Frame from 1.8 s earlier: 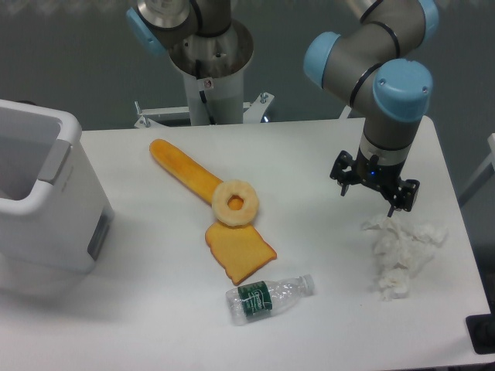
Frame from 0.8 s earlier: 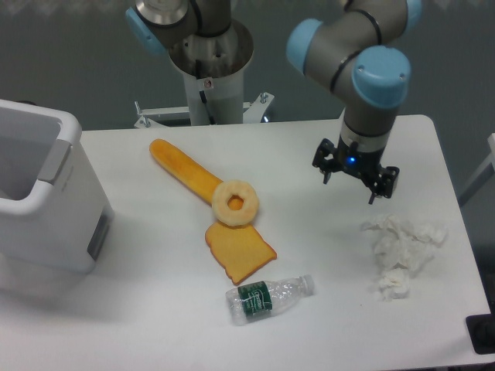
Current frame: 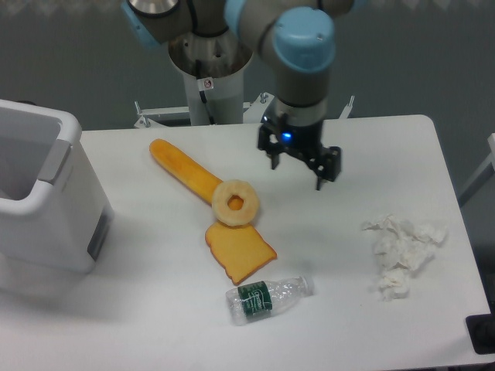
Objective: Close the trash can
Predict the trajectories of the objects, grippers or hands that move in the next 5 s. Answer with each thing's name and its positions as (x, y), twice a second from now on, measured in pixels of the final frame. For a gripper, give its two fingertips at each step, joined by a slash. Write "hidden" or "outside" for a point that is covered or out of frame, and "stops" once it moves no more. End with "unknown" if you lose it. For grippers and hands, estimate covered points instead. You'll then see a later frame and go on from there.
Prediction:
gripper: (322, 184)/(280, 166) (249, 176)/(207, 159) (195, 143)/(149, 128) (161, 123)/(113, 106) (110, 84)/(57, 62) (56, 73)/(5, 44) outside outside outside outside outside

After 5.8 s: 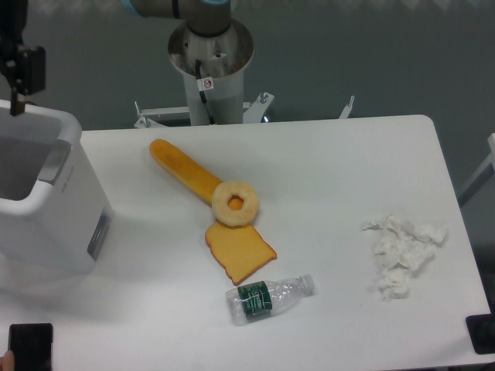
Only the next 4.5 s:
white trash can lid: hidden (8, 110) (11, 133) (15, 147) (17, 150) stops
gripper: (14, 110)/outside (46, 133)/outside (62, 154)/(9, 131) (76, 170)/(23, 149) (80, 174)/(27, 154) (83, 183)/(31, 163) (84, 184)/(33, 164) (85, 185)/(34, 165) (87, 174)/(33, 156) (274, 172)/(216, 170)

